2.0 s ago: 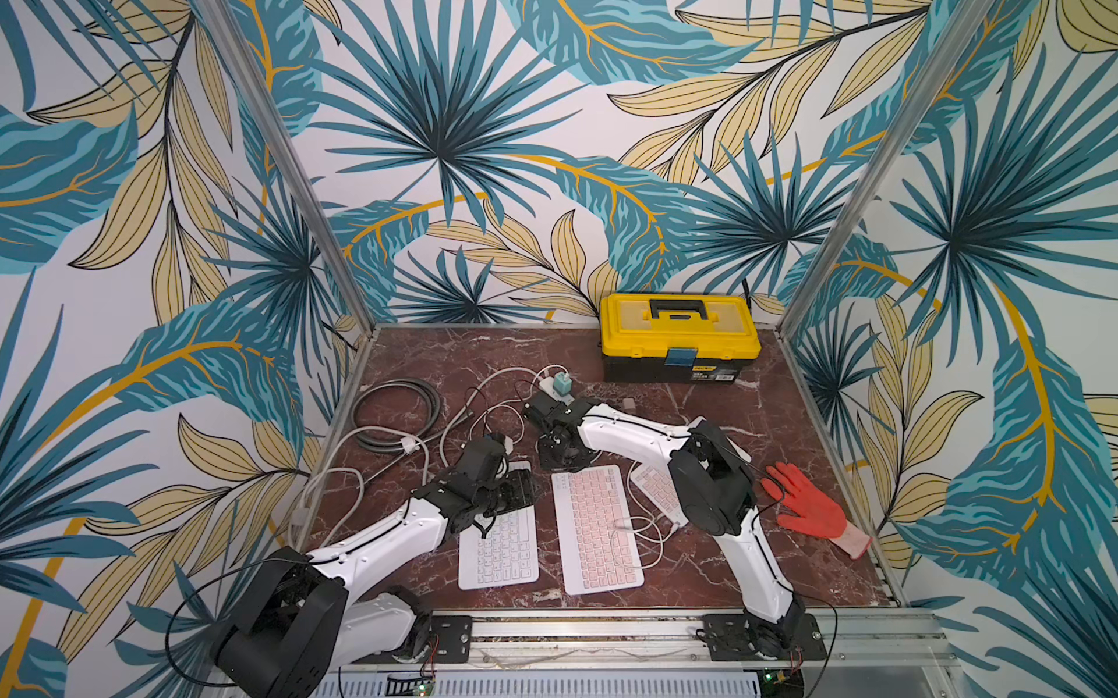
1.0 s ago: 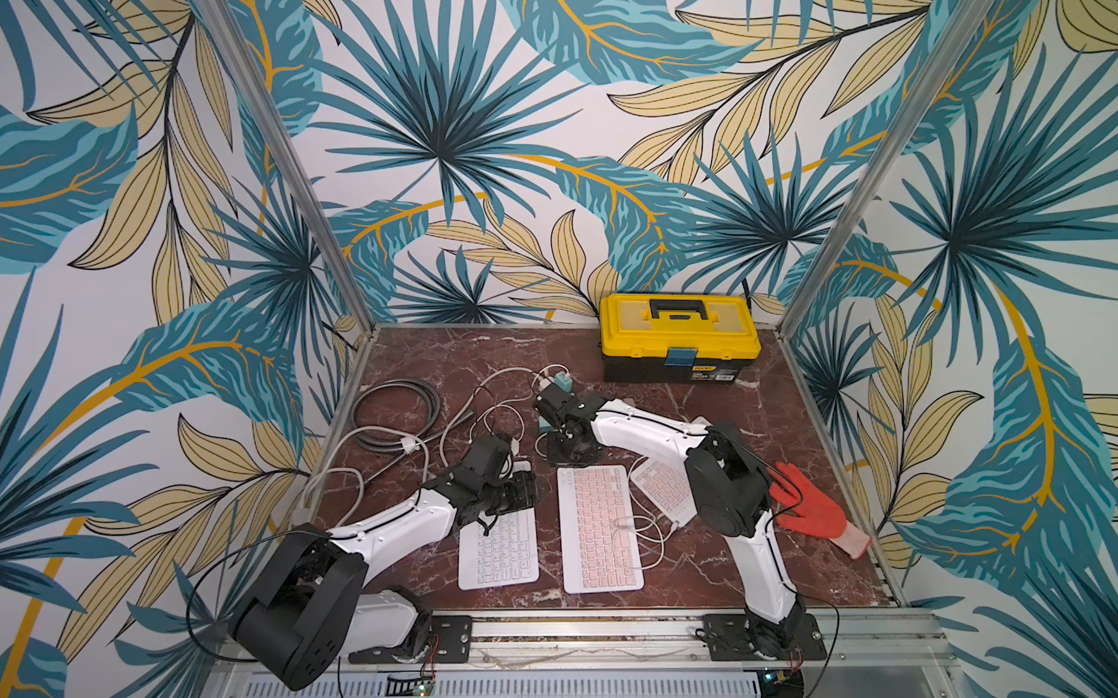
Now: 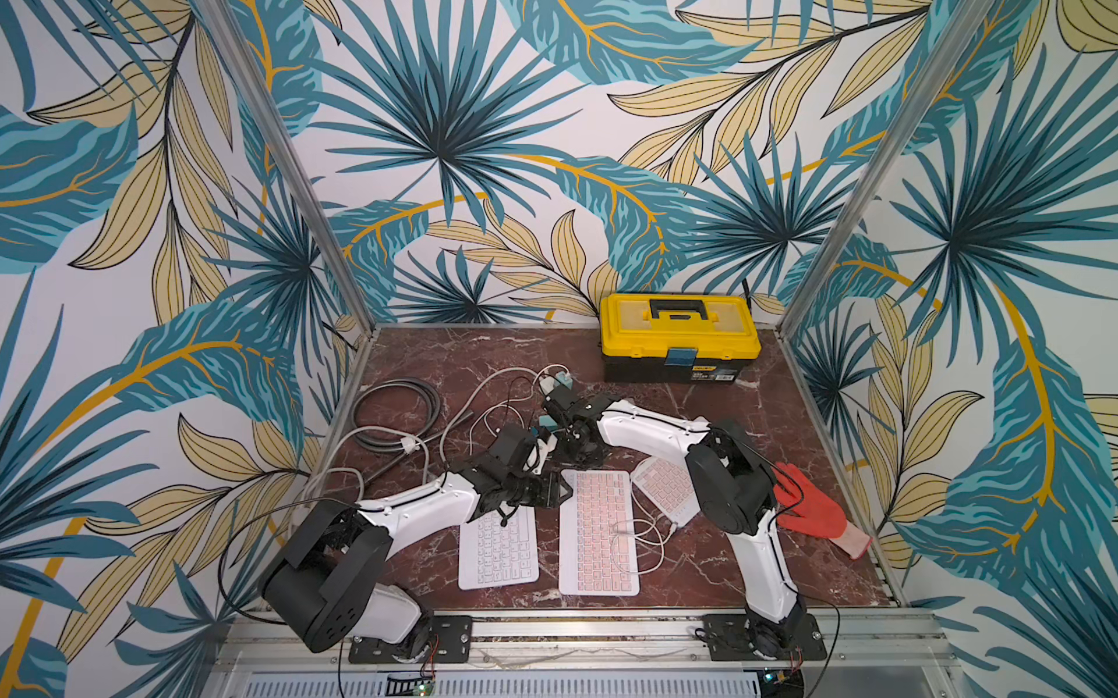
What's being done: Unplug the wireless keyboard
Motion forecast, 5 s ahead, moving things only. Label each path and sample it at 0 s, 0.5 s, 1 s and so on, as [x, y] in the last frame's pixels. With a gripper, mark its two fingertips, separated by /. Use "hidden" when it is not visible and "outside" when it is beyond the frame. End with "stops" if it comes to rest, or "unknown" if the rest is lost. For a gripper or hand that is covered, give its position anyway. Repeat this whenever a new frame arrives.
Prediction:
robot's left gripper: [556, 492]/[572, 493] [572, 524]/[587, 539] [587, 551]/[595, 575] [600, 553]/[607, 575] [607, 552]/[615, 570] [605, 551]/[615, 569] [606, 549]/[616, 566] [607, 548]/[617, 566] [606, 548]/[618, 566] [599, 528]/[615, 550] [580, 472]/[602, 489]
robot's right gripper: [567, 466]/[570, 466] [567, 466]/[569, 466] [566, 466]/[569, 467] [567, 465]/[570, 466] [574, 462]/[576, 463] [574, 461]/[576, 461] [573, 461]/[575, 461] [577, 454]/[580, 455] [566, 445]/[573, 447] [580, 426]/[593, 430] [602, 414]/[615, 418]

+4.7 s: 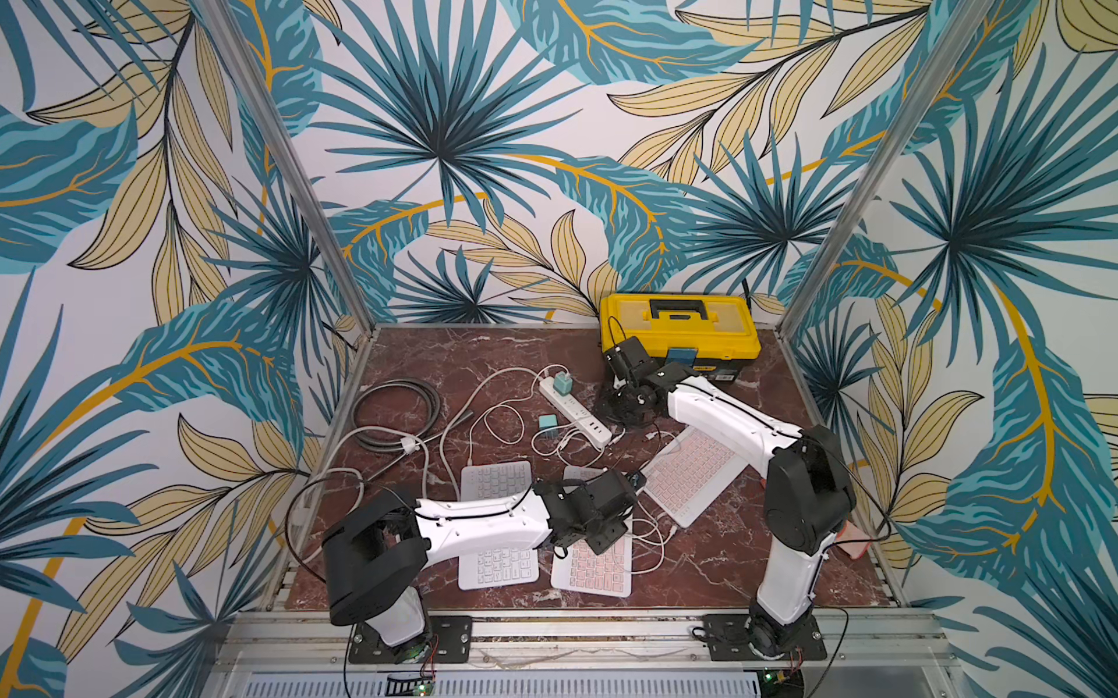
robot's left gripper: [599, 508]/[617, 529] [558, 450]/[583, 461] [517, 418]/[541, 415] [523, 412]/[544, 405] [527, 415]/[546, 406] [530, 414]/[548, 404] [532, 414]/[549, 405] [530, 411]/[543, 399] [536, 407]/[546, 395] [542, 401]/[550, 391] [546, 401]/[551, 394]
robot's right gripper: [593, 412]/[605, 417] [601, 414]/[613, 417] [585, 406]/[596, 407] [569, 400]/[580, 395] [563, 388]/[574, 384] [558, 387]/[569, 382] [559, 386]/[566, 383] stops

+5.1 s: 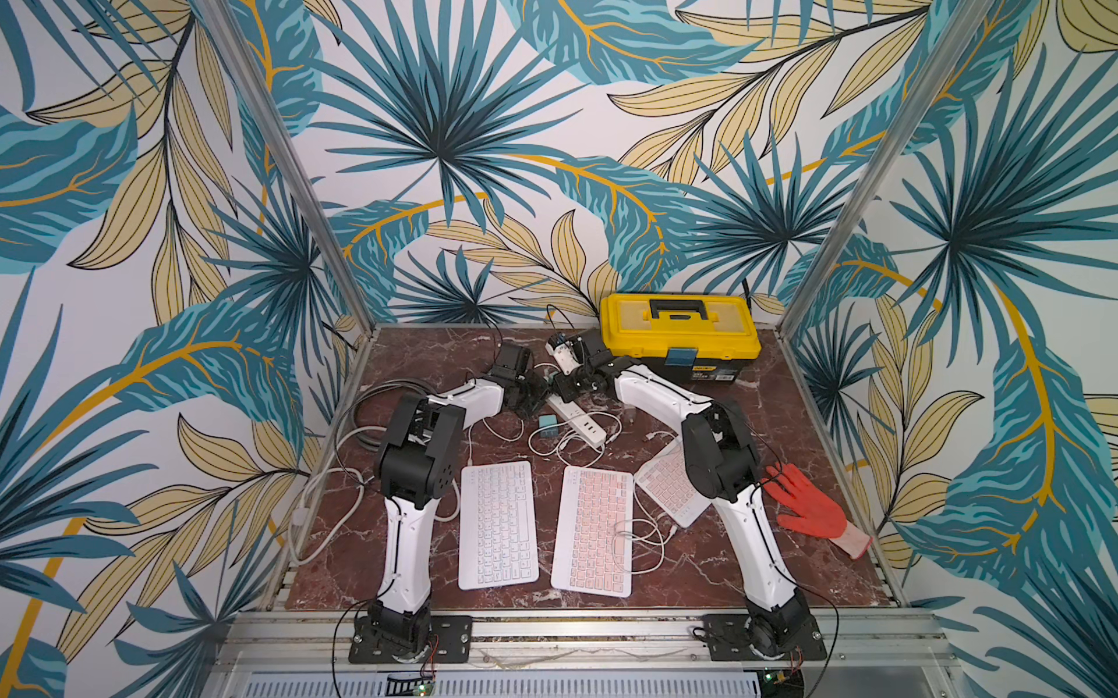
robot's right gripper: [553, 386]/[561, 381] [553, 383]/[560, 380] [551, 387]/[559, 382] [551, 384]/[559, 380] [554, 387]/[561, 382] [556, 388]/[563, 383] [556, 387]/[563, 384] [551, 392]/[558, 386] [542, 377]/[550, 373] [557, 385]/[565, 380] [582, 364]/[589, 363]

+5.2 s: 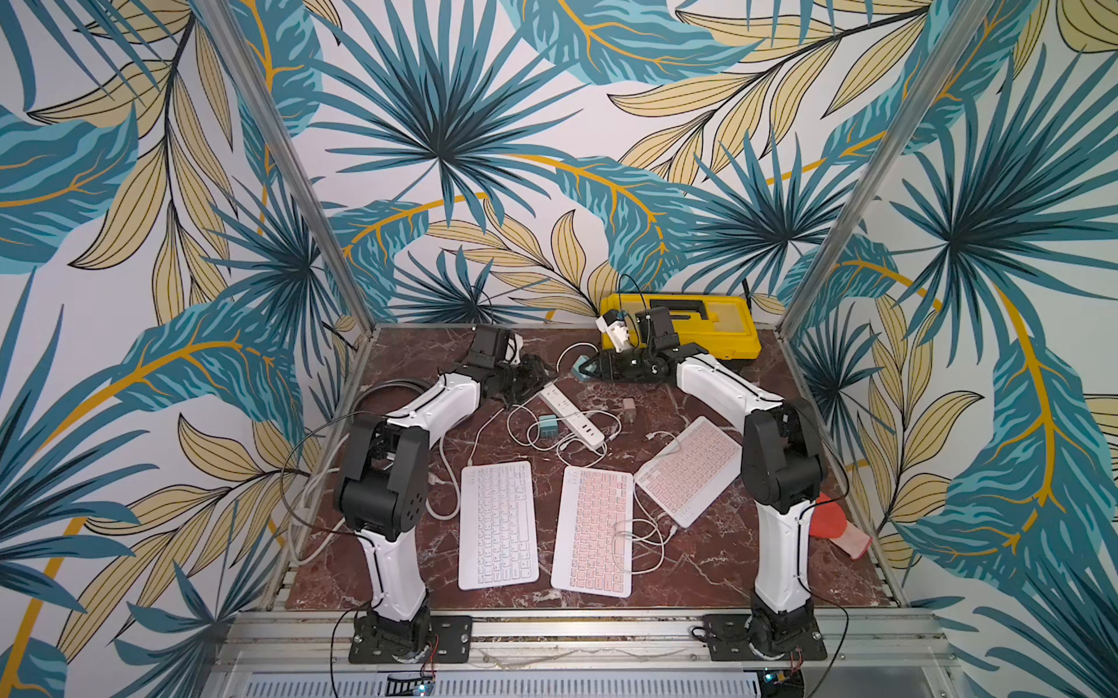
teal charger plug: [583, 368] [580, 378] [578, 396] [576, 398] [575, 399] [574, 399] [574, 401] [576, 404] [576, 407] [583, 424] [552, 403]
robot's left gripper: [545, 385]/[558, 374] [564, 398]/[574, 394] [569, 404]/[578, 404] [582, 415]/[586, 415] [583, 417]/[587, 417] [573, 413]/[580, 414] [572, 416]/[579, 417] [571, 418]/[579, 418] [574, 422]/[581, 423] [578, 440]/[585, 442] [550, 420]/[558, 419]
robot's right gripper: [581, 369]/[587, 369] [579, 384]/[584, 383] [581, 403]/[583, 402] [580, 404]/[581, 404] [578, 404]/[581, 405] [580, 392]/[589, 395] [576, 388]/[583, 391] [575, 392]/[578, 394] [576, 395]/[577, 396] [586, 387]/[587, 388] [599, 385]/[601, 386]

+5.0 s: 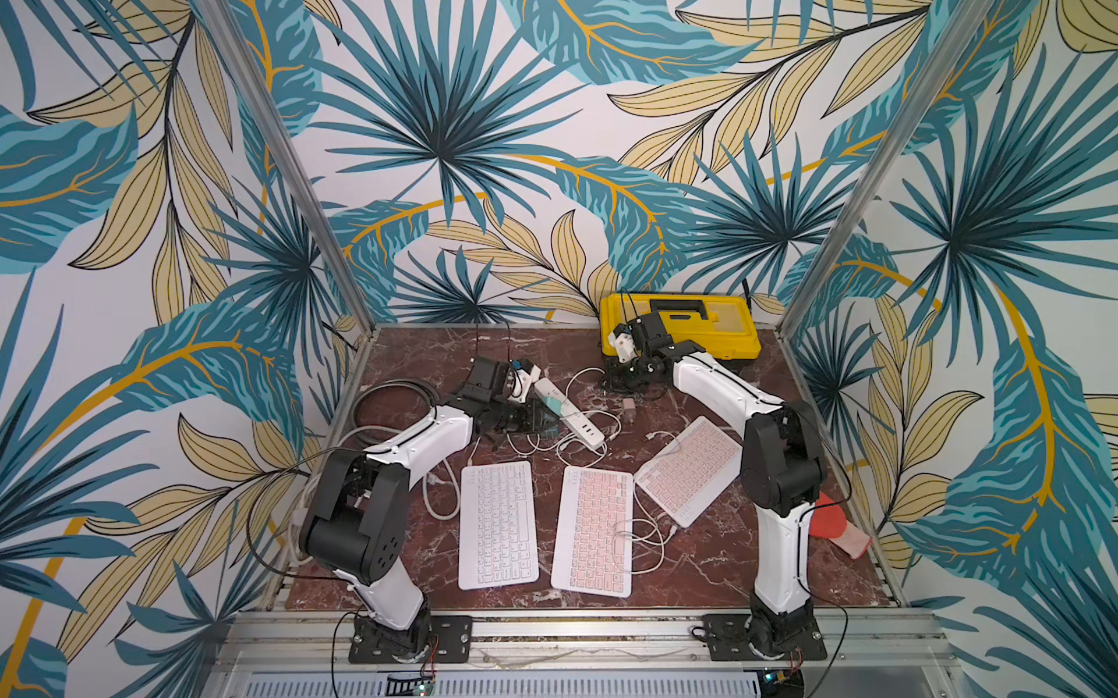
teal charger plug: [552, 403] [514, 400] [498, 393] hidden hidden [499, 399] [497, 397] [496, 396] hidden hidden hidden
robot's left gripper: [550, 420]/[558, 419] [513, 415]/[521, 411] [502, 399]/[510, 394] [504, 400]/[511, 395] [500, 403]/[513, 392] [491, 394]/[504, 383] [477, 456]/[492, 442] [460, 497]/[475, 483] [451, 504]/[467, 490] [453, 481]/[470, 467] [456, 471]/[473, 459]
robot's right gripper: [599, 385]/[601, 386] [569, 382]/[571, 382] [539, 400]/[541, 400] [529, 407]/[535, 406] [539, 415]/[551, 413] [551, 404]/[565, 400] [548, 423]/[561, 419] [499, 439]/[510, 437] [481, 449]/[492, 448] [477, 449]/[488, 448] [487, 453]/[497, 452]

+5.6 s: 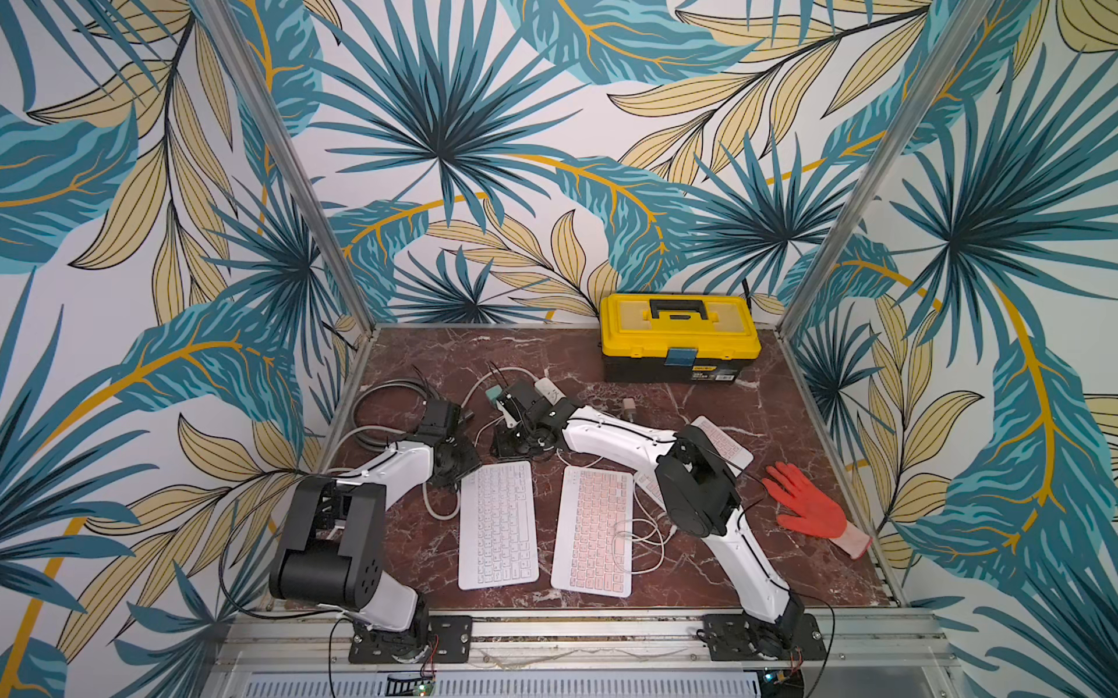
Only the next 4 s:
robot's left gripper: [459, 472]/[476, 462] [479, 479]/[495, 470] [476, 494]/[491, 483] [478, 508]/[491, 498] [482, 531]/[494, 522] stops

